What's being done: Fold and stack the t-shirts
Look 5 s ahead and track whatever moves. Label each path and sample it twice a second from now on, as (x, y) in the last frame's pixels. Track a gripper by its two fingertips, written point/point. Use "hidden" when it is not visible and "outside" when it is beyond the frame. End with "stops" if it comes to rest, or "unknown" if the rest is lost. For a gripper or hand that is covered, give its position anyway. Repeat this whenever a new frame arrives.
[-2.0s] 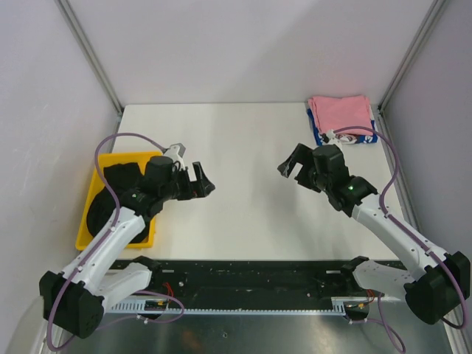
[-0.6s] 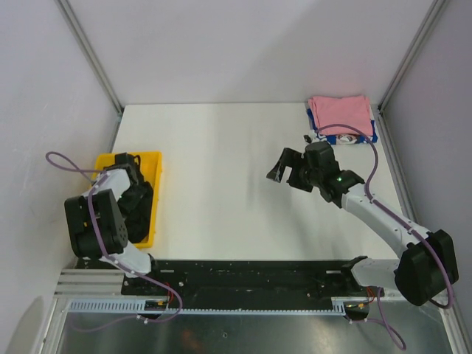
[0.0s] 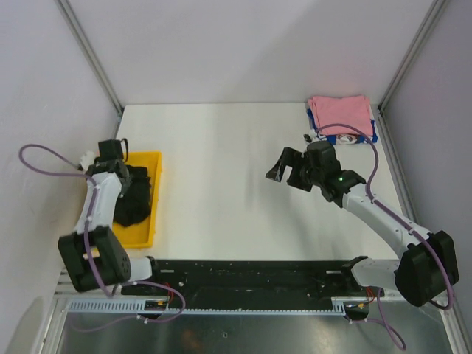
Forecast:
black printed t-shirt: (125, 192) (164, 146) (237, 186) (257, 200) (257, 200) (257, 200) (256, 197) (255, 186) (251, 187) (244, 193) (244, 193)
robot's left gripper: (121, 190)/(121, 190) (153, 119)/(153, 119) (229, 167)/(242, 167) (224, 176)/(243, 178) (233, 206)/(244, 207) (242, 200)/(250, 201) (224, 174)/(224, 174) (188, 154)/(188, 154) (178, 176)/(188, 168) (202, 184)/(212, 180) (202, 176)/(208, 174)
robot's right gripper: (268, 175)/(287, 182) (280, 165)/(299, 173) (296, 165)/(316, 175) (283, 186)/(304, 192) (273, 216)/(294, 221) (261, 225)/(280, 230) (285, 214)/(285, 214) (347, 200)/(347, 200) (315, 215)/(315, 215) (296, 250)/(296, 250) (306, 236)/(306, 236)

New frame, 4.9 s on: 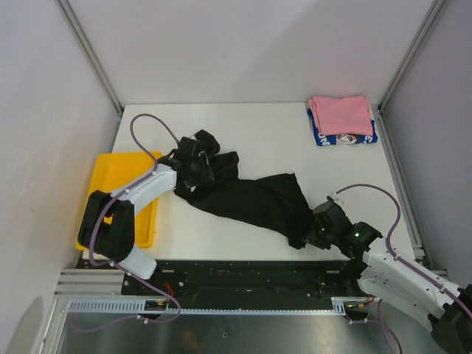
black printed t-shirt: (244, 193) (244, 192) (252, 160) (254, 166) (254, 188) (254, 188) (254, 188) (253, 188) (253, 189) (254, 190) (251, 186)
robot's left gripper: (201, 183)/(212, 179) (200, 161)/(200, 161) (176, 109)/(176, 109) (168, 119)/(168, 119) (171, 206)/(180, 198) (187, 166)/(195, 162) (196, 166)/(201, 164) (187, 167)/(187, 167) (175, 208)/(175, 208) (176, 210)/(176, 210) (168, 178)/(168, 178)
robot's right gripper: (304, 239)/(304, 239) (317, 224)/(317, 224) (360, 179)/(360, 179) (371, 173)/(371, 173) (350, 191)/(358, 204) (323, 187)/(334, 198) (324, 186)/(336, 197) (326, 186)/(338, 197) (332, 188)/(340, 196) (333, 198)/(342, 206) (344, 177)/(344, 177)

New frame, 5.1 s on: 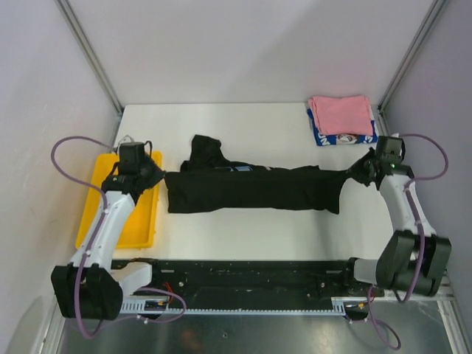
black printed t-shirt: (249, 185) (252, 190) (252, 190) (252, 190) (252, 190) (252, 190) (252, 190) (252, 191) stops
robot's left gripper: (162, 174)/(162, 174) (165, 207)/(165, 207) (165, 207)/(165, 207) (165, 208)/(165, 208) (165, 208)/(165, 208) (165, 208)/(165, 208) (165, 208)/(165, 208) (165, 208)/(165, 208) (164, 206)/(164, 206) (175, 221)/(179, 217) (175, 207)/(181, 204)
robot's right gripper: (348, 173)/(348, 173) (324, 224)/(332, 234) (335, 212)/(341, 220) (338, 206)/(344, 213) (333, 207)/(338, 213) (335, 210)/(335, 211) (335, 211)/(337, 213) (331, 213)/(336, 218) (341, 216)/(341, 216) (343, 210)/(344, 211) (341, 214)/(342, 215)

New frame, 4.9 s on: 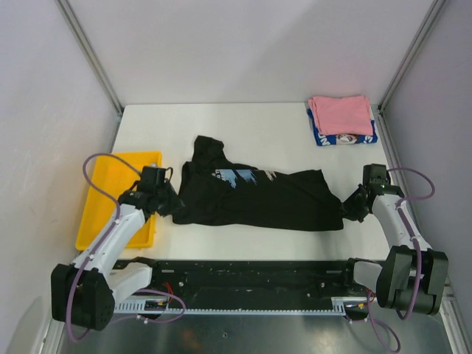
black printed t-shirt: (254, 194) (254, 194) (254, 185) (256, 164) (254, 154) (248, 175) (263, 195) (263, 195) (257, 186) (251, 179) (260, 192)
robot's left gripper: (177, 208)/(182, 205) (169, 215)/(178, 209) (177, 211)/(177, 211) (171, 179)/(171, 179) (148, 108)/(148, 108) (156, 167)/(156, 167) (163, 196)/(163, 196) (163, 197)/(163, 197) (157, 181)/(157, 181) (153, 181)/(153, 181) (159, 202)/(159, 202)
robot's right gripper: (341, 214)/(342, 215) (341, 215)/(342, 216) (340, 215)/(341, 216) (354, 192)/(354, 192) (388, 115)/(388, 115) (346, 194)/(346, 194) (332, 225)/(336, 229) (331, 229)/(335, 233) (345, 197)/(345, 197) (354, 183)/(354, 183) (335, 225)/(340, 232)

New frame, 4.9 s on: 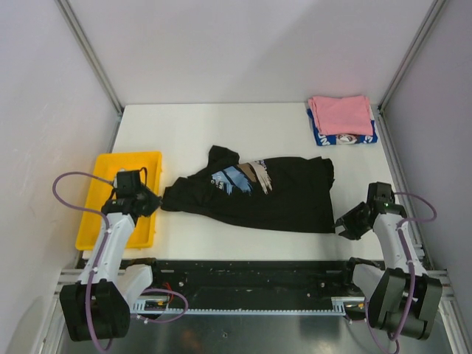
black printed t-shirt: (260, 192) (260, 192) (259, 191) (254, 183) (256, 176) (255, 181) (253, 140) (250, 85) (248, 125) (250, 174) (251, 178)
robot's left gripper: (160, 203)/(160, 203) (159, 202)/(159, 202) (159, 202)/(159, 202) (161, 200)/(161, 200) (159, 155)/(159, 155) (122, 153)/(122, 153) (157, 84)/(157, 84) (113, 13)/(113, 13) (163, 171)/(163, 171) (170, 215)/(170, 215) (165, 221)/(165, 221)
robot's right gripper: (335, 226)/(339, 233) (332, 225)/(336, 232) (329, 227)/(333, 234) (334, 220)/(334, 220) (376, 159)/(376, 159) (397, 139)/(397, 139) (354, 101)/(354, 101) (394, 43)/(394, 43) (348, 169)/(348, 169) (350, 210)/(350, 210) (356, 216)/(356, 216)

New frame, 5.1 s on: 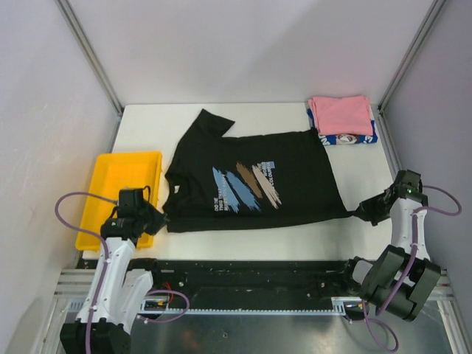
robot's left gripper: (167, 220)/(167, 220) (176, 236)/(176, 236) (178, 246)/(178, 246) (176, 248)/(183, 238) (177, 231)/(182, 227) (181, 225)/(186, 222) (184, 221)/(187, 219) (185, 218)/(185, 218) (182, 194)/(182, 194) (165, 191)/(165, 191) (152, 202)/(152, 202)

